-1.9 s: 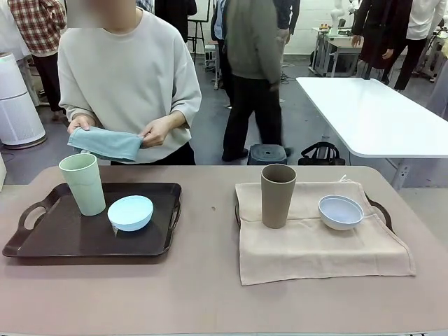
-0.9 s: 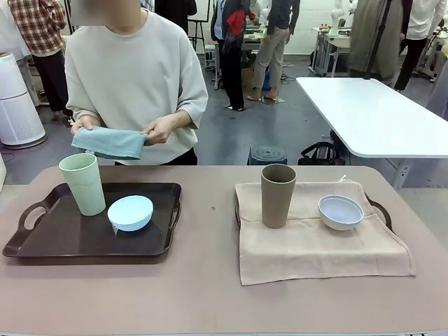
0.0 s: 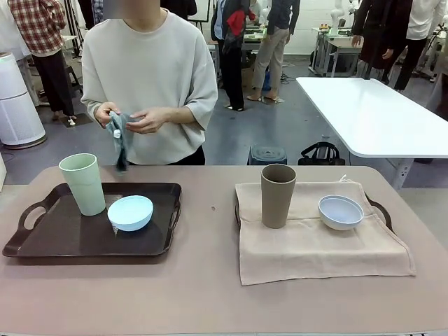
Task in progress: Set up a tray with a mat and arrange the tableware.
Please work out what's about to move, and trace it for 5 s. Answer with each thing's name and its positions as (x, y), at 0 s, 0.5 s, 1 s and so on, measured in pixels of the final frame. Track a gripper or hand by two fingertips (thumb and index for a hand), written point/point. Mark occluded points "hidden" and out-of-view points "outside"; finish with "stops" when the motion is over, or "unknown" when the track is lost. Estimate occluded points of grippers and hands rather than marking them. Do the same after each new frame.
teal cloth mat: (120, 139) (128, 143) (139, 141) (142, 141) (143, 141) (145, 141) (141, 140) (139, 138) (137, 135) (129, 137) (130, 139)
hand on the left: (118, 113)/(111, 120) (136, 114)/(133, 118) (139, 113)/(134, 119) (143, 112)/(136, 118) (141, 110)/(138, 118) (137, 108)/(139, 118) (120, 109)/(113, 113) (102, 98)/(97, 103) (85, 84)/(85, 92) (99, 74)/(99, 83) (126, 85)/(128, 88)
hand on the right: (131, 116)/(127, 125) (134, 107)/(141, 121) (141, 109)/(146, 118) (143, 107)/(150, 118) (144, 108)/(150, 117) (145, 109)/(149, 117) (152, 109)/(158, 115) (169, 117)/(172, 125) (188, 128)/(186, 138) (179, 141)/(176, 150) (160, 123)/(154, 129)
robot's left gripper: outside outside outside outside outside outside outside (1, 145)/(18, 126) outside/(12, 127) outside/(22, 139) outside/(20, 150)
robot's right gripper: outside outside (395, 132)/(365, 121) (350, 136)/(323, 132) (357, 132)/(329, 128) (296, 136)/(271, 147) (237, 139)/(215, 148) (218, 144)/(197, 152) (218, 142)/(197, 150) (207, 154)/(188, 162) (202, 168)/(172, 175)

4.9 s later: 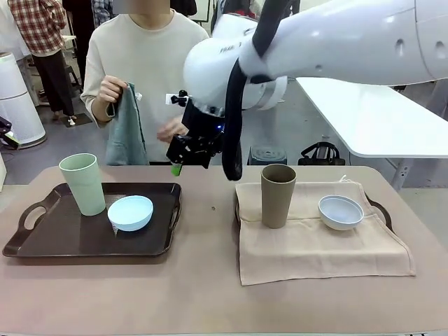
teal cloth mat: (127, 139) (144, 137) (142, 137) (149, 138) (151, 139) (151, 139) (152, 139) (153, 139) (153, 139) (152, 139) (148, 134)
hand on the left: (125, 84)/(126, 87) (132, 89)/(134, 92) (126, 95)/(128, 99) (130, 103)/(130, 107) (134, 100)/(134, 106) (133, 102)/(134, 108) (132, 104)/(134, 110) (131, 107)/(134, 113) (132, 108)/(136, 113) (132, 104)/(134, 111) (133, 99)/(122, 107)
hand on the right: (162, 129)/(158, 136) (149, 95)/(138, 102) (148, 97)/(144, 103) (146, 103)/(143, 109) (146, 103)/(143, 109) (146, 105)/(143, 111) (147, 106)/(143, 112) (147, 107)/(143, 114) (148, 108)/(145, 114) (150, 107)/(146, 114) (158, 108)/(154, 116)
robot's left gripper: outside/(19, 149) outside/(23, 151) outside/(27, 146) (23, 173)/(42, 154) (33, 178)/(51, 160) (44, 177)/(61, 161) (54, 179)/(71, 163) (58, 180)/(74, 164) (63, 188)/(79, 172) (72, 198)/(88, 182) (75, 201)/(91, 186)
robot's right gripper: (203, 167)/(175, 173) (199, 170)/(167, 177) (200, 177)/(166, 181) (183, 196)/(149, 197) (173, 199)/(139, 201) (167, 204)/(134, 205) (163, 205)/(130, 206) stops

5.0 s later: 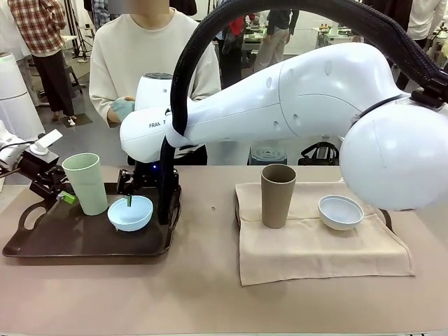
light green cup: (86, 184) (86, 185) (86, 185) (86, 186) (90, 185) (92, 184) (90, 184) (58, 164) (28, 145) (18, 139) (19, 141)
light blue bowl: (130, 213) (130, 213) (130, 213) (130, 213) (130, 213) (130, 212) (128, 212) (131, 184) (130, 159) (126, 152) (126, 153)
teal cloth mat: (148, 134) (142, 137) (140, 143) (138, 143) (137, 136) (134, 127) (127, 114) (123, 122) (116, 136) (108, 157) (102, 187)
hand on the left: (133, 99)/(122, 107) (107, 102)/(108, 111) (79, 107)/(87, 116) (70, 105)/(78, 116) (71, 92)/(83, 102) (68, 77)/(83, 86) (60, 58)/(70, 71) (52, 73)/(61, 85) (43, 101)/(49, 111) (33, 137)/(33, 148) (26, 174)/(22, 188)
hand on the right: (158, 108)/(154, 116) (172, 111)/(170, 120) (185, 115)/(183, 124) (191, 115)/(188, 124) (197, 104)/(194, 112) (200, 91)/(197, 98) (197, 76)/(193, 83) (197, 90)/(193, 98) (194, 113)/(191, 121) (185, 140)/(183, 148) (172, 174)/(174, 184)
robot's left gripper: (75, 201)/(91, 186) (76, 208)/(94, 192) (80, 211)/(99, 194) (84, 213)/(103, 197) (92, 211)/(106, 198) (99, 208)/(111, 197) (105, 204)/(106, 203) (68, 191)/(83, 177) (31, 172)/(50, 155) (27, 173)/(47, 156) (28, 174)/(48, 156)
robot's right gripper: (162, 203)/(130, 204) (163, 203)/(130, 205) (165, 209)/(132, 210) (164, 212)/(132, 214) (151, 215)/(143, 215) (152, 214)/(142, 215) (149, 214)/(147, 214) (158, 185)/(156, 185) (155, 156)/(153, 156) stops

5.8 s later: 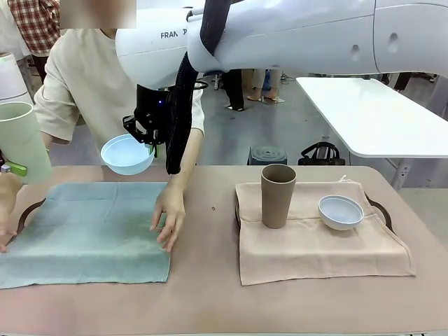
light green cup: (21, 143) (21, 143) (21, 143) (24, 148) (30, 156) (35, 164) (47, 171) (50, 174) (56, 180) (69, 189) (72, 190)
light blue bowl: (127, 154) (127, 154) (127, 154) (128, 159) (128, 166) (129, 174) (127, 186) (128, 191) (131, 201) (134, 210) (134, 211)
hand on the left: (14, 234)/(3, 251) (43, 188)/(34, 199) (66, 177)/(57, 183) (81, 175)/(73, 179) (100, 171)/(95, 175) (120, 167)/(116, 172) (106, 170)/(102, 176) (109, 170)/(105, 177) (121, 171)/(117, 177) (132, 170)/(128, 177) (135, 170)/(131, 177)
hand on the right: (152, 229)/(160, 242) (172, 191)/(178, 201) (179, 174)/(184, 181) (189, 172)/(192, 177) (202, 170)/(206, 176) (215, 168)/(221, 175) (206, 168)/(212, 175) (212, 168)/(218, 175) (217, 168)/(223, 175) (225, 167)/(229, 174) (226, 167)/(230, 174)
robot's left gripper: (28, 173)/(48, 156) (28, 173)/(48, 156) (28, 173)/(48, 156) (28, 173)/(48, 156) (28, 174)/(48, 156) (42, 193)/(62, 174) (56, 201)/(74, 183) (57, 201)/(75, 183) (64, 209)/(81, 192) (75, 214)/(91, 198) (75, 216)/(92, 198)
robot's right gripper: (154, 155)/(152, 155) (154, 155)/(152, 155) (154, 155)/(152, 155) (154, 155)/(152, 155) (154, 155)/(152, 155) (153, 174)/(151, 174) (149, 187)/(148, 187) (150, 187)/(148, 187) (153, 202)/(151, 202) (155, 210)/(154, 210) (162, 209)/(147, 210)

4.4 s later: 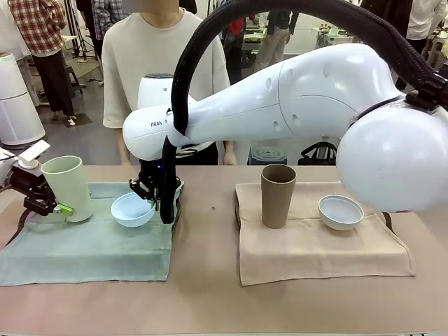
hand on the left: (132, 170)/(127, 177) (135, 170)/(130, 177) (135, 170)/(131, 177) (135, 170)/(131, 177) (136, 170)/(132, 177) (138, 170)/(134, 177) stops
robot's left gripper: (73, 214)/(90, 198) (75, 215)/(92, 198) (72, 217)/(91, 198) (51, 218)/(70, 200) (23, 204)/(42, 184) (33, 191)/(36, 171) (38, 192)/(39, 172) (41, 183)/(38, 164) (38, 186)/(36, 168) (39, 186)/(37, 168) (46, 187)/(27, 175)
robot's right gripper: (155, 209)/(153, 209) (159, 209)/(150, 210) (159, 208)/(149, 208) (160, 200)/(151, 201) (169, 187)/(153, 188) (193, 170)/(160, 172) (212, 163)/(171, 163) (226, 161)/(184, 161) (225, 162)/(183, 162) (225, 162)/(183, 162) (247, 160)/(206, 158)

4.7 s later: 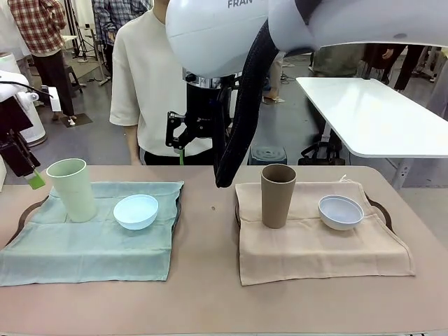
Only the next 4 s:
robot's left gripper: (39, 186)/(37, 168) (44, 187)/(14, 180) (42, 186)/(9, 179) (39, 180)/(6, 179) outside outside outside outside outside
robot's right gripper: (226, 162)/(184, 162) (279, 166)/(238, 164) (351, 192)/(307, 191) (349, 195)/(308, 189) (399, 199)/(372, 175) (444, 195)/(426, 161) outside outside outside

